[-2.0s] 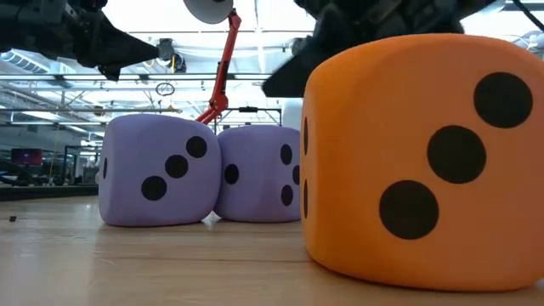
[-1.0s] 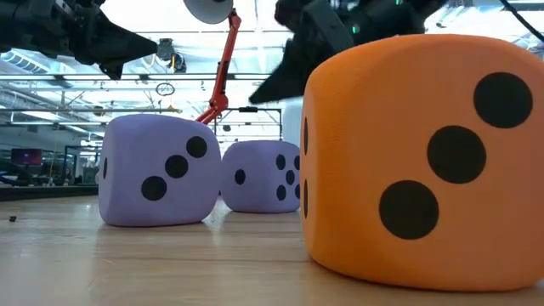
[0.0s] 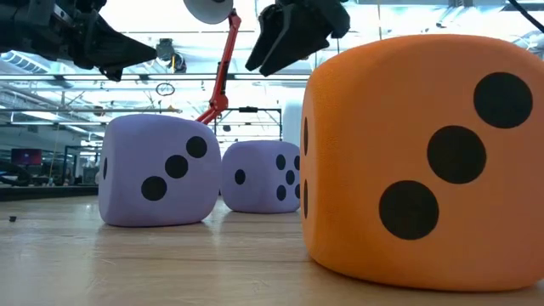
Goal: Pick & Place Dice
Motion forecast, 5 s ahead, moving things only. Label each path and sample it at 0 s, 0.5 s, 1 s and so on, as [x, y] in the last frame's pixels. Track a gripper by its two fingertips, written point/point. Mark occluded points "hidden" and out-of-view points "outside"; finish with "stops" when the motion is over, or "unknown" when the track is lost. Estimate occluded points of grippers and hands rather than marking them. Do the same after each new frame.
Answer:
purple foam die: [262, 176] [262, 176] [252, 173] [257, 176] [257, 176] [250, 171] [278, 176] [269, 176] stops
robot's right gripper: [260, 78]/[250, 72] [267, 76]/[242, 89] [268, 149]/[239, 150] [273, 145]/[236, 139] [281, 148]/[240, 142] [275, 163]/[243, 157] [310, 179]/[287, 174] [298, 128]/[270, 117] [249, 99]/[255, 103] [256, 115]/[274, 123] [259, 149]/[277, 149]

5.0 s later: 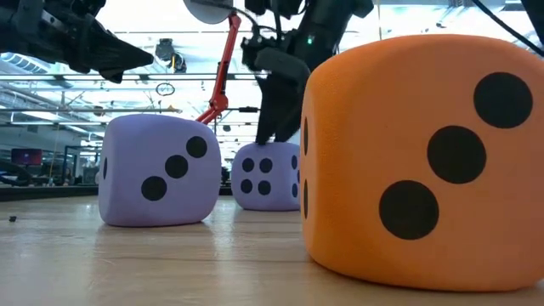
purple foam die: [269, 176] [274, 176] [280, 176] [290, 171] [303, 162] [282, 131] [272, 136] [270, 139] [269, 139] [269, 142] [272, 156]
robot's left gripper: [153, 57]/[152, 56] [153, 58]/[152, 56] [153, 58]/[152, 56] [153, 58]/[152, 56] [153, 57]/[152, 56] [155, 52]/[153, 51] [154, 57]/[152, 56] [172, 61]/[171, 60] [220, 65]/[220, 65] [266, 91]/[266, 91] [273, 122]/[273, 122]
robot's right gripper: [259, 149]/[277, 149] [273, 184]/[288, 182] [324, 215]/[302, 199] [340, 229]/[310, 214] [308, 171]/[289, 164] [279, 110]/[286, 104] [268, 133]/[277, 131] [266, 132]/[269, 124] stops

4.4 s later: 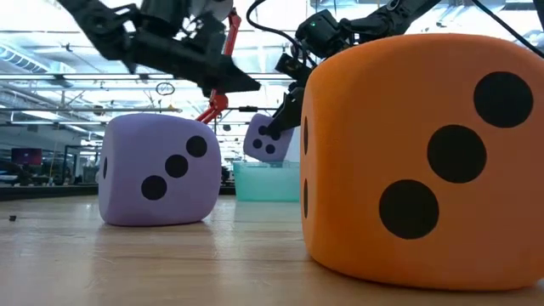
purple foam die: [269, 139] [271, 153] [273, 167] [275, 178] stops
robot's left gripper: [261, 85]/[261, 85] [273, 116]/[273, 116] [272, 128]/[272, 128] [229, 45]/[229, 45] [166, 59]/[166, 59] [164, 69]/[164, 69] stops
robot's right gripper: [266, 132]/[269, 124] [267, 133]/[270, 125] [265, 130]/[267, 123] [285, 71]/[291, 80] [333, 56]/[331, 75] [370, 83]/[359, 103] [363, 51]/[346, 73] outside/[365, 41] outside/[350, 31] outside/[353, 78] [428, 6]/[365, 99]

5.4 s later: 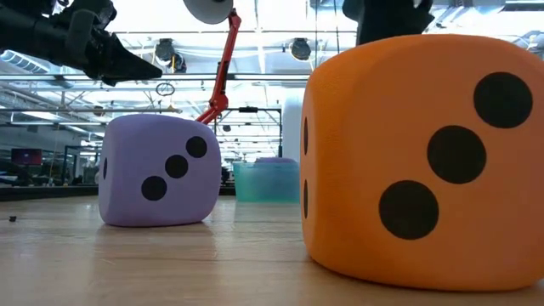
purple foam die: [275, 178] [275, 178] [275, 178] [275, 178] [275, 178] [275, 178] [275, 178] [271, 178] [262, 178] [258, 178] [256, 177]
orange foam die: [432, 162] [444, 161] [451, 162] [388, 158] [316, 112] [290, 101] [295, 116] [298, 137] [296, 150] [293, 152] [291, 151]
translucent teal bin: [304, 182] [304, 182] [304, 182] [304, 182] [304, 182] [304, 182] [304, 182] [301, 182] [296, 183] stops
robot's left gripper: [163, 72]/[163, 71] [163, 71]/[163, 71] [163, 72]/[163, 71] [163, 71]/[163, 71] [163, 71]/[163, 71] [163, 71]/[163, 70] [163, 71]/[163, 71] [163, 71]/[163, 71] [163, 70]/[163, 70] [163, 70]/[163, 70] [173, 62]/[173, 62]
robot's right gripper: [419, 15]/[353, 101] [447, 113]/[365, 159] [511, 223]/[388, 214] [371, 125]/[320, 164] [303, 103]/[285, 145] [260, 6]/[262, 51] [286, 80]/[296, 83] [300, 147]/[303, 139] [299, 151]/[300, 146] [303, 153]/[299, 146] [296, 150]/[293, 142]

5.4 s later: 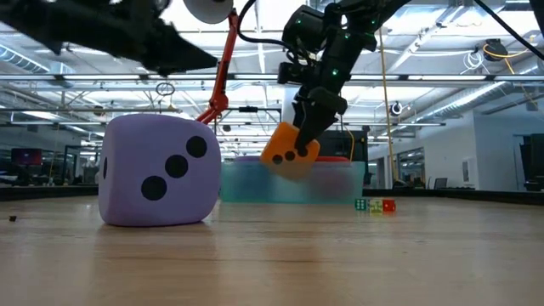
orange foam die: [290, 151] [282, 146] [282, 148] [285, 165] [283, 176] stops
robot's left gripper: [219, 62]/[219, 62] [281, 90]/[281, 90] [291, 119]/[291, 119] [283, 132]/[283, 132] [280, 118]/[280, 118] [216, 54]/[216, 54] [169, 77]/[169, 77] [156, 71]/[156, 71] [142, 69]/[142, 69] stops
robot's right gripper: [295, 149]/[290, 142] [287, 144]/[284, 137] [286, 143]/[283, 137] [283, 126]/[280, 124] [283, 114]/[282, 116] [302, 46]/[300, 63] [347, 51]/[332, 72] [354, 56]/[337, 78] [354, 55]/[337, 77] [366, 45]/[339, 64] [363, 39]/[338, 59]

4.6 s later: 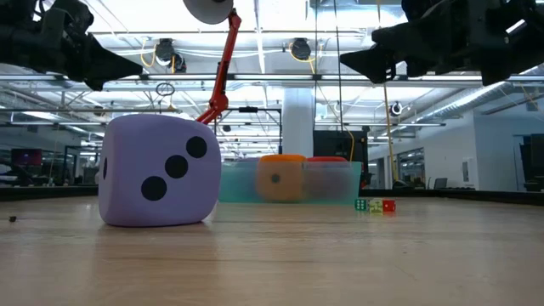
robot's left gripper: [143, 70]/[142, 69] [143, 69]/[143, 69] [143, 72]/[143, 71] [143, 72]/[143, 72] [143, 71]/[143, 71] [143, 75]/[143, 75] [141, 70]/[141, 69] [154, 35]/[148, 27] [171, 47]/[146, 27] [204, 59]/[128, 21] [215, 103]/[125, 104]
robot's right gripper: [366, 41]/[339, 61] [357, 43]/[337, 62] [355, 46]/[337, 63] [346, 21]/[336, 40] [286, 35]/[284, 53] [256, 27]/[257, 43] [297, 20]/[297, 30] [363, 20]/[363, 21] [369, 34]/[369, 34] [369, 42]/[369, 42] [369, 44]/[369, 44]

